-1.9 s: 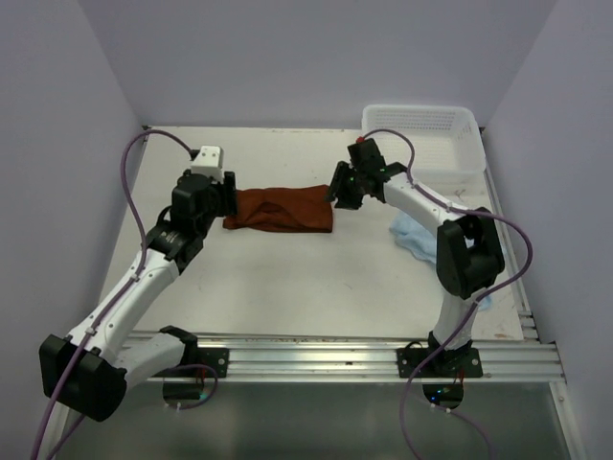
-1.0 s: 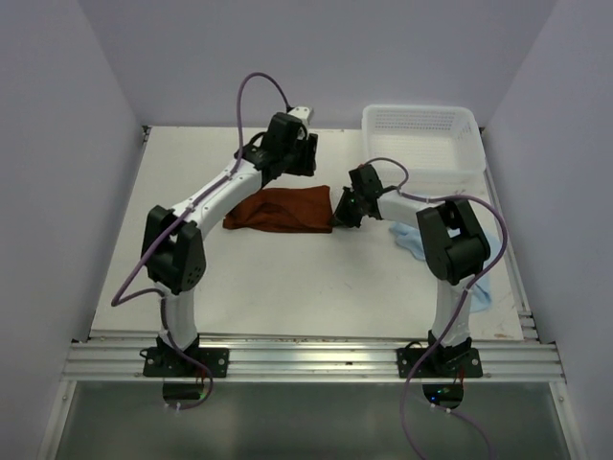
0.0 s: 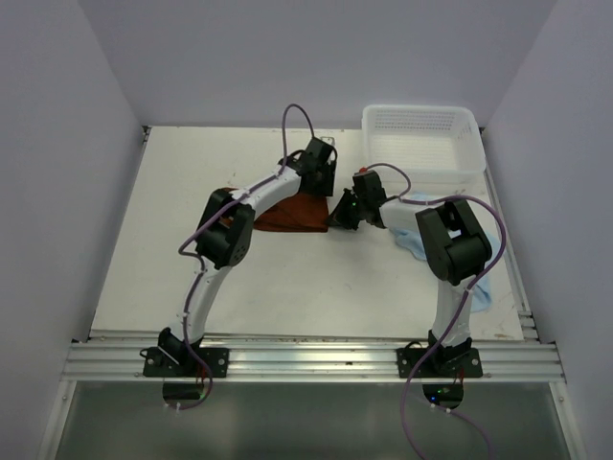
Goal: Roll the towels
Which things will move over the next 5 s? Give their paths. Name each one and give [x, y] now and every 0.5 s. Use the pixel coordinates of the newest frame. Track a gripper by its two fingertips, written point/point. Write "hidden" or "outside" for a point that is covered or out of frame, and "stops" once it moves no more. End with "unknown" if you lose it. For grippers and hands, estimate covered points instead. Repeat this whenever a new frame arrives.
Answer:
brown towel: [277, 209] [276, 208] [279, 211] [312, 164] [291, 209] [238, 218] [186, 248] [234, 263] [277, 246] [270, 214] [274, 234]
robot's left gripper: [318, 193]/[331, 194] [320, 192]/[324, 193] [322, 193]/[322, 193] [303, 118]/[303, 118] [283, 148]/[283, 148] [228, 173]/[228, 173] [173, 186]/[173, 186] [236, 204]/[236, 204] [290, 183]/[290, 183] [234, 169]/[234, 169] [201, 168]/[201, 168]
robot's right gripper: [326, 224]/[326, 224] [325, 224]/[325, 224] [329, 226]/[329, 226] [311, 167]/[311, 167] [303, 191]/[303, 191] [232, 245]/[232, 245] [174, 259]/[174, 259] [266, 259]/[266, 259] [308, 237]/[308, 237] [249, 234]/[249, 234] [222, 238]/[222, 238]

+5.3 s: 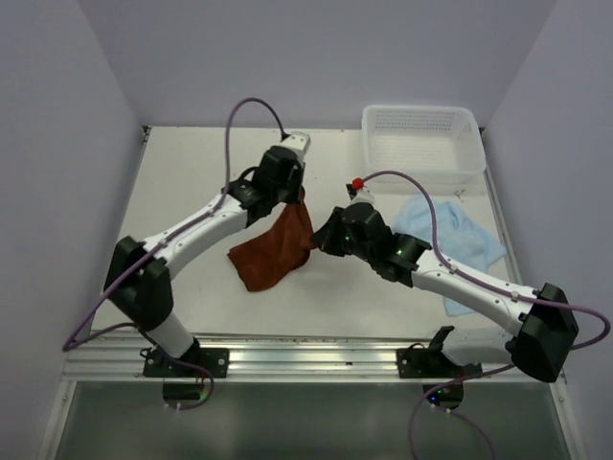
brown towel: [277, 248] [306, 238] [309, 227] [310, 222] [310, 222] [310, 222] [312, 220] [309, 208] [322, 200] [314, 215] [266, 228]
robot's left gripper: [296, 186]/[296, 186] [338, 181]/[338, 181] [334, 170]/[334, 170] [341, 176]/[341, 176] [342, 174]/[342, 174] [340, 173]/[340, 173] [323, 166]/[341, 167] [187, 152]/[221, 148] [180, 212]/[213, 210] [172, 221]/[205, 219] [156, 213]/[190, 208]
robot's right gripper: [310, 238]/[310, 238] [342, 231]/[342, 231] [358, 224]/[375, 228] [343, 205]/[360, 206] [326, 202]/[344, 200] [336, 197]/[345, 196] [339, 191]/[339, 191] [319, 171]/[319, 171] [329, 171]/[329, 171] [313, 184]/[313, 184] [249, 195]/[249, 195]

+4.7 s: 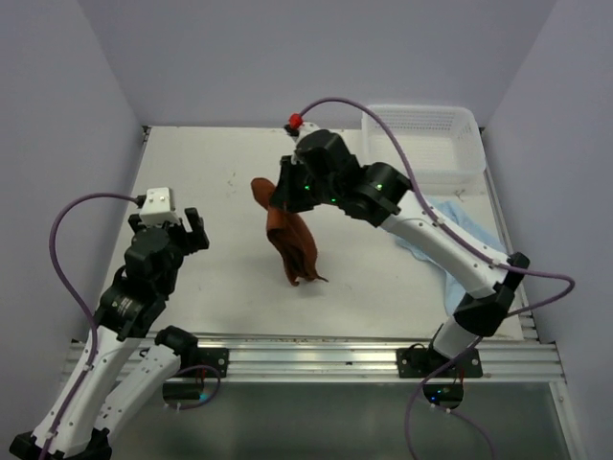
brown towel: [289, 233] [250, 225] [292, 255] [305, 256] [306, 256] [306, 256] [306, 256] stops
robot's left gripper: [168, 221]/[201, 218] [150, 207]/[184, 201] [190, 219]/[219, 218] [222, 216]/[248, 218] [297, 190]/[318, 195] [346, 212]/[363, 219] [358, 223]/[373, 229] [358, 230]/[370, 235] [356, 227]/[370, 231] [359, 231]/[370, 234] [358, 239]/[369, 241]
robot's right gripper: [274, 199]/[274, 199] [268, 200]/[268, 200] [344, 257]/[344, 257] [357, 253]/[375, 260] [366, 266]/[376, 272] [358, 274]/[369, 280] [360, 271]/[362, 272] [364, 275]/[364, 275] stops

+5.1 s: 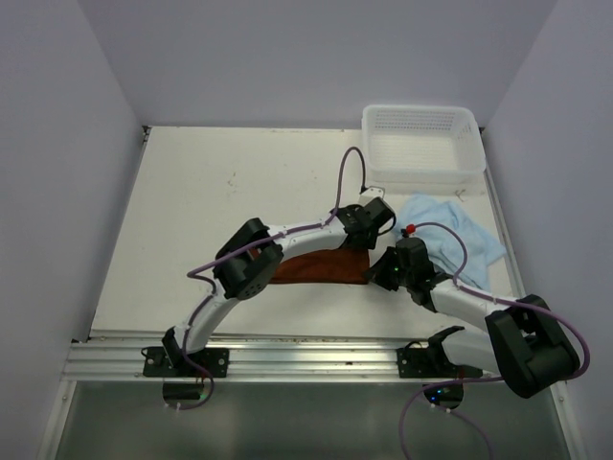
robot's left gripper: [358, 239]/[369, 242] [361, 237]/[368, 238] [363, 236]/[364, 237] [365, 232]/[366, 232] [361, 231]/[362, 231] [352, 231]/[353, 231] [349, 232]/[350, 232] [352, 229]/[353, 229] [361, 222]/[362, 223] [358, 224]/[359, 224] [352, 224]/[353, 225]
robot's right gripper: [364, 275]/[364, 275] [368, 275]/[368, 275] [370, 274]/[370, 274] [371, 272]/[371, 272] [371, 272]/[371, 272] [361, 273]/[361, 273] [358, 274]/[358, 274] [357, 272]/[357, 272] [361, 268]/[361, 268] [357, 269]/[357, 269] [352, 269]/[353, 269]

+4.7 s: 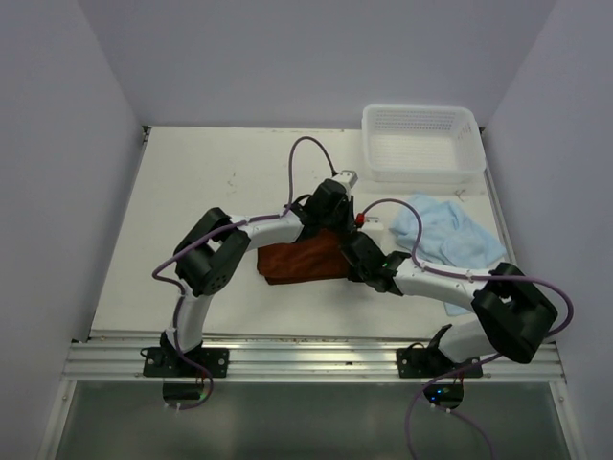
brown towel: [306, 256] [307, 255] [308, 255] [308, 256] [308, 256] [308, 256] [314, 255] stops
robot's left gripper: [354, 225]/[355, 225] [349, 227]/[349, 227] [346, 227]/[347, 227] [345, 227]/[346, 227] [344, 227]/[344, 228] [337, 226]/[342, 227] [316, 209]/[328, 211] [318, 211]/[331, 213] [335, 206]/[348, 207] [342, 210]/[355, 211] [355, 224]/[367, 226]
robot's right gripper: [353, 269]/[353, 269] [349, 265]/[354, 266] [358, 260]/[365, 263] [352, 266]/[366, 272] [347, 262]/[358, 268] [351, 266]/[352, 266] [361, 257]/[361, 257] [368, 258]/[368, 258] stops

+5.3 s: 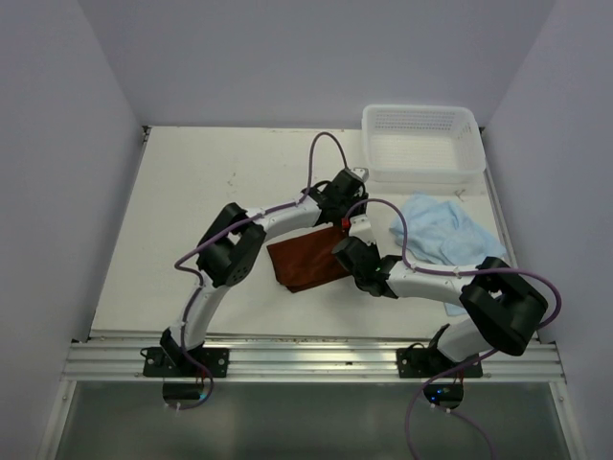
brown towel: [317, 256] [316, 257] [314, 260] [311, 262] [308, 267] [305, 269] [298, 273] [295, 275] stops
robot's left gripper: [353, 225]/[364, 227] [356, 227]/[356, 227] [345, 229]/[345, 229] [343, 225]/[343, 225] [336, 227]/[336, 227] [328, 234]/[328, 234] [320, 238]/[320, 238] [314, 238]/[314, 238] [313, 239]/[313, 239] [309, 239]/[309, 239] [306, 236]/[309, 236]
robot's right gripper: [366, 260]/[366, 260] [365, 257]/[366, 257] [363, 258]/[364, 257] [354, 263]/[355, 262] [351, 263]/[352, 262] [347, 267]/[348, 267] [338, 264]/[344, 261] [335, 256]/[348, 254] [329, 261]/[342, 261] [330, 270]/[335, 270] [332, 268]/[333, 268]

